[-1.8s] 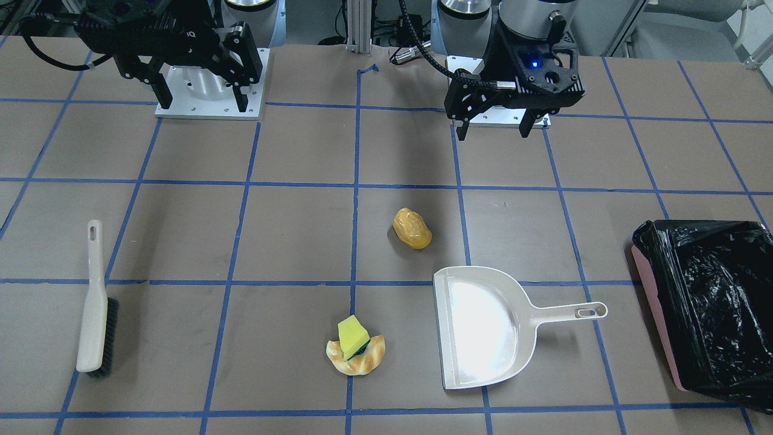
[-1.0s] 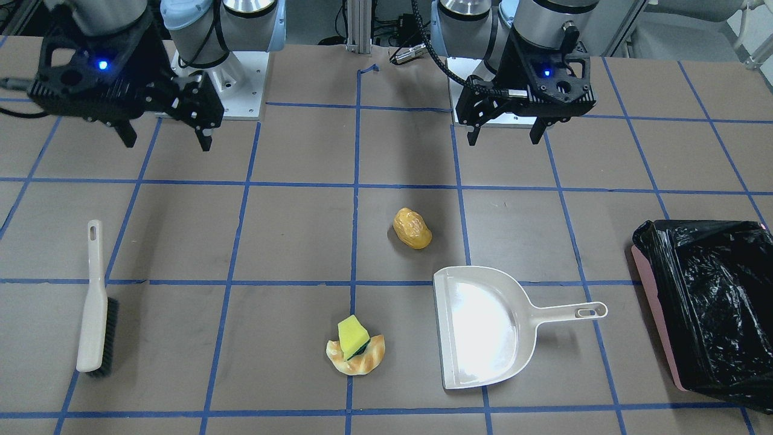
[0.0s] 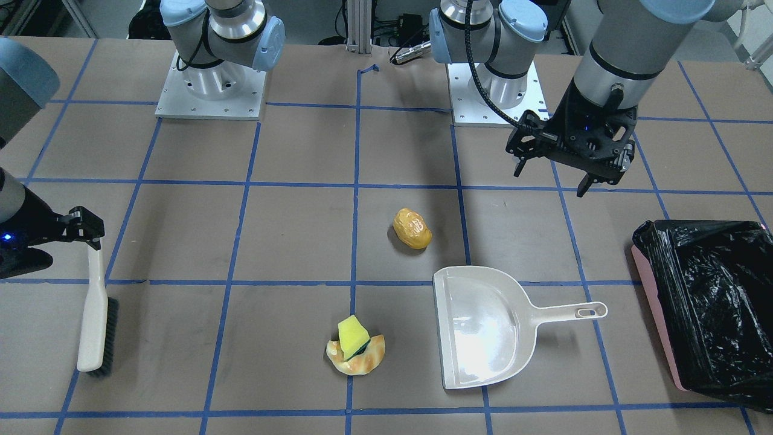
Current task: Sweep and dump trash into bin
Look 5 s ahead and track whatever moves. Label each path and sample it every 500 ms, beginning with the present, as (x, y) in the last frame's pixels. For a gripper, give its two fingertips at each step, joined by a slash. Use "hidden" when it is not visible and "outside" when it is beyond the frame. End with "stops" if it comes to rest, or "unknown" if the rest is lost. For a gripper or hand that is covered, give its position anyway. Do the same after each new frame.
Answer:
white hand brush: (95, 303) (95, 303) (99, 306) (104, 309) (134, 313) (178, 316) (221, 320) (274, 325) (326, 329) (357, 332) (387, 335)
yellow sponge piece: (353, 336) (353, 336) (353, 336) (353, 336) (353, 336) (353, 336) (353, 336) (353, 336) (359, 336) (388, 336) (417, 337)
croissant: (356, 356) (356, 356) (356, 356) (356, 356) (356, 356) (356, 356) (356, 356) (357, 356) (364, 356) (395, 356) (427, 356)
robot's left gripper: (574, 192)/(517, 174) (597, 232)/(548, 199) (601, 288)/(568, 243) (601, 326)/(583, 278) (598, 336)/(584, 289) (598, 340)/(582, 295) (585, 329)/(569, 288) (578, 322)/(569, 300) (575, 319)/(569, 303) (572, 315)/(566, 299) (563, 314)/(557, 298)
robot's right gripper: (98, 247)/(40, 261) (122, 244)/(72, 257) (122, 245)/(80, 256) (109, 250)/(92, 255) (104, 251)/(89, 254) (141, 253)/(125, 254) (230, 250)/(216, 249) (299, 257)/(286, 256) (336, 264)/(323, 263) (349, 266)/(336, 266) (382, 268)/(369, 269)

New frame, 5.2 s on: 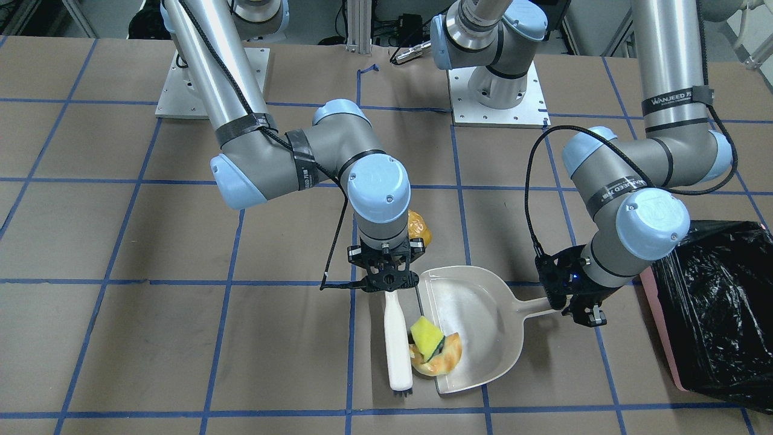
white hand brush: (396, 336) (413, 328) (429, 320) (409, 307) (351, 291) (327, 282) (314, 277) stops
white dustpan: (481, 325) (484, 322) (487, 319) (491, 306) (495, 281) (490, 262) (484, 247) stops
yellow sponge piece: (426, 337) (451, 334) (475, 330) (489, 317) (491, 292) (487, 272) (482, 256) stops
croissant: (436, 356) (450, 356) (464, 356) (470, 342) (469, 316) (464, 296) (460, 279) stops
robot's left gripper: (562, 313)/(556, 297) (562, 313)/(556, 297) (567, 312)/(561, 296) (576, 305)/(571, 289) (575, 274)/(571, 259) (566, 249)/(563, 235) (560, 244)/(556, 231) stops
robot's right gripper: (397, 266)/(384, 268) (455, 255)/(442, 257) (459, 246)/(445, 248) (415, 235)/(401, 236) (355, 213)/(341, 213) (332, 209)/(318, 209) stops

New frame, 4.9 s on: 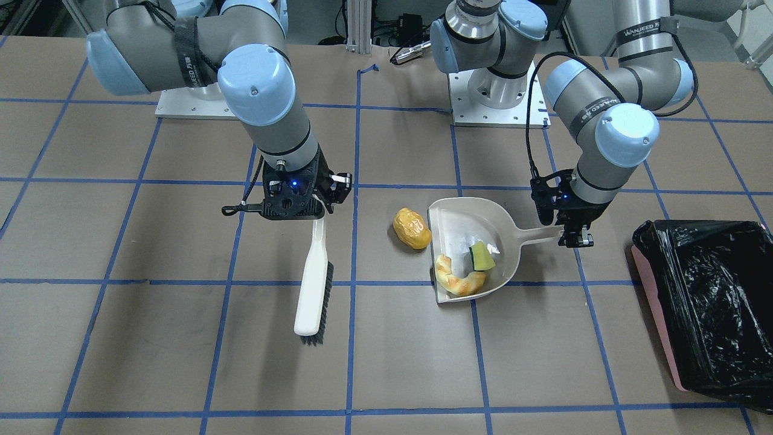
white hand brush: (314, 278) (314, 279) (314, 279) (313, 279) (313, 279) (308, 281) (292, 286) (275, 291) (271, 266) (292, 236) (349, 214)
robot's right gripper: (332, 209)/(318, 210) (332, 210)/(318, 210) (331, 210)/(318, 211) (331, 210)/(317, 211) (331, 210)/(317, 211) (331, 210)/(317, 211) (331, 210)/(317, 210) (301, 221)/(287, 221) (263, 223)/(249, 222) (328, 164)/(316, 161) (392, 144)/(382, 140)

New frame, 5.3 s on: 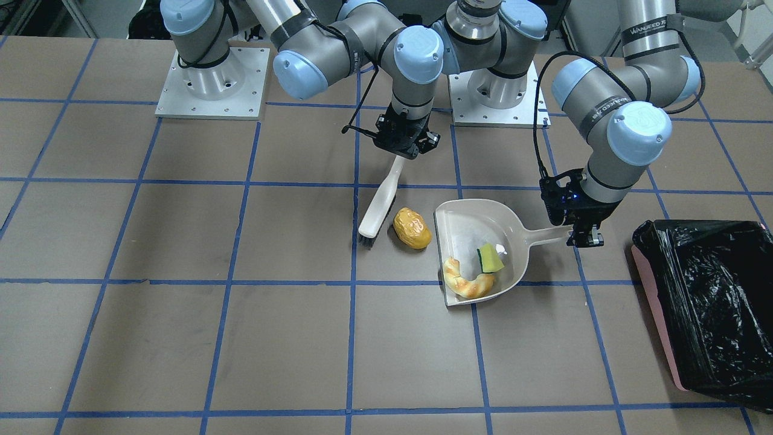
white hand brush: (382, 201) (414, 214) (446, 228) (463, 240) (424, 242) (363, 258) (249, 305) (164, 320) (79, 334) stops
white dustpan: (492, 249) (492, 249) (492, 249) (492, 249) (493, 250) (497, 251) (520, 252) (612, 232) (703, 213) (736, 225) (758, 236)
golden brown potato: (412, 228) (440, 234) (467, 239) (488, 243) (482, 241) (481, 242) (505, 242) (595, 219) (684, 196) (732, 207) (766, 219)
yellow sponge piece: (489, 259) (496, 256) (502, 253) (507, 251) (503, 251) (504, 251) (529, 251) (621, 229) (714, 208) hidden hidden
croissant: (469, 282) (478, 281) (487, 281) (493, 280) (489, 281) (491, 283) (518, 283) (615, 264) (711, 244) hidden hidden
robot's left gripper: (567, 245)/(563, 231) (567, 245)/(563, 231) (568, 245)/(563, 231) (568, 245)/(563, 231) (568, 245)/(564, 231) (576, 245)/(571, 232) (602, 244)/(594, 231) (684, 216)/(673, 202) outside outside outside
robot's right gripper: (411, 155)/(400, 151) (439, 175)/(428, 172) (463, 184)/(451, 184) (471, 187)/(459, 187) (433, 187)/(420, 187) (346, 198)/(332, 198) (211, 249)/(195, 248) (126, 272)/(111, 271) (100, 278)/(85, 277) stops

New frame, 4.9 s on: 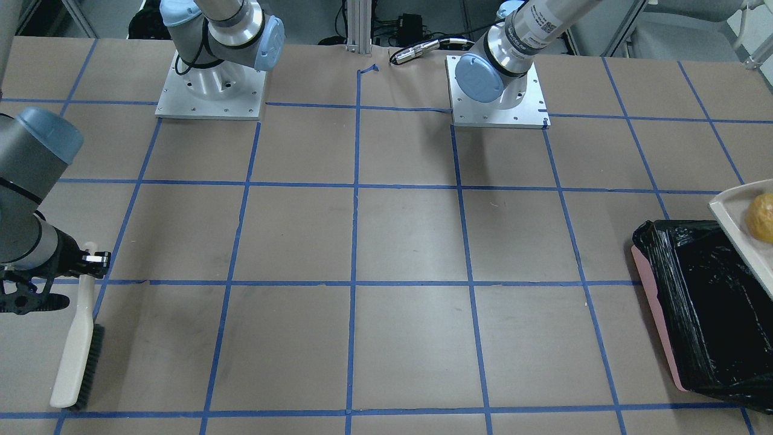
white dustpan: (757, 236) (761, 238) (764, 240) (760, 249) (747, 263) (734, 277) (697, 293) (626, 312) (556, 330) (509, 342) (503, 343)
golden brown potato: (766, 217) (767, 225) (768, 233) (768, 237) hidden hidden hidden hidden hidden hidden hidden
croissant: hidden hidden hidden (749, 321) (740, 339) (730, 358) (725, 369) stops
robot's left gripper: outside outside outside outside outside outside outside (726, 342)/(717, 323) (626, 354)/(621, 336) (594, 346)/(590, 329) (583, 346)/(579, 328)
robot's right gripper: (103, 276)/(86, 276) (113, 276)/(72, 277) (90, 269)/(31, 270) (90, 213)/(20, 211) (177, 145)/(107, 138) (196, 128)/(129, 123) (193, 133)/(124, 129) stops

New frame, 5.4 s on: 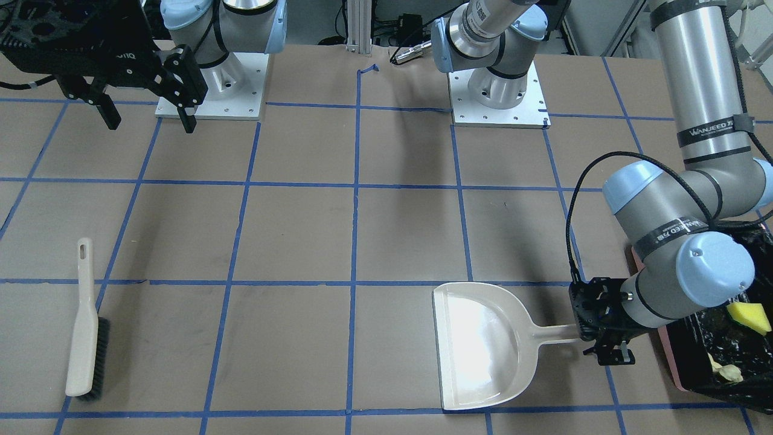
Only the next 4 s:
robot's left gripper: (584, 352)/(576, 319) (597, 352)/(585, 311) (597, 334)/(581, 292) (585, 284)/(559, 243) (571, 228)/(527, 192) (567, 204)/(516, 175) (568, 199)/(515, 169) (571, 196)/(515, 166) (559, 186)/(501, 162)

